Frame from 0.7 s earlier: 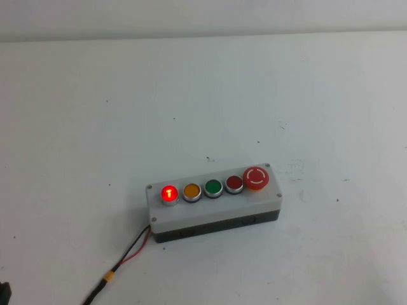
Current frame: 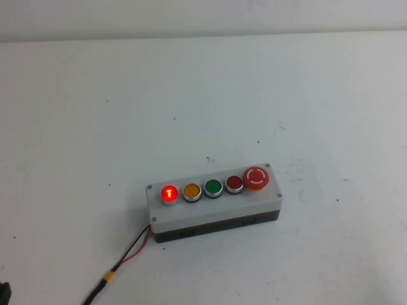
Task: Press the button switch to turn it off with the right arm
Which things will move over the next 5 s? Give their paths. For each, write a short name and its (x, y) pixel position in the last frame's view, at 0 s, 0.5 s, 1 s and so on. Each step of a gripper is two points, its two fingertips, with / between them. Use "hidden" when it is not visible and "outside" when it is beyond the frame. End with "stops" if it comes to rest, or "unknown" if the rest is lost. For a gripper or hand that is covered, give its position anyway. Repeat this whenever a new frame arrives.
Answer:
robot's right gripper: outside outside outside outside outside (275, 192)/(275, 192) (175, 187)/(175, 187) (169, 183)/(169, 183) (169, 185)/(169, 185) (168, 196)/(168, 196) (176, 170)/(176, 170)

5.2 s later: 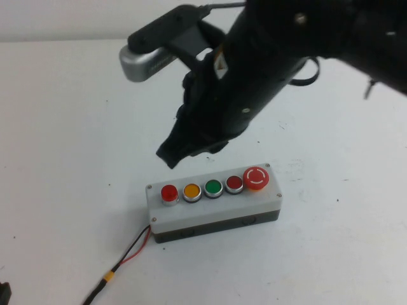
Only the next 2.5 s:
robot's right gripper: (189, 146)/(189, 146) (341, 226)/(341, 226) (371, 225)/(371, 225) outside outside outside

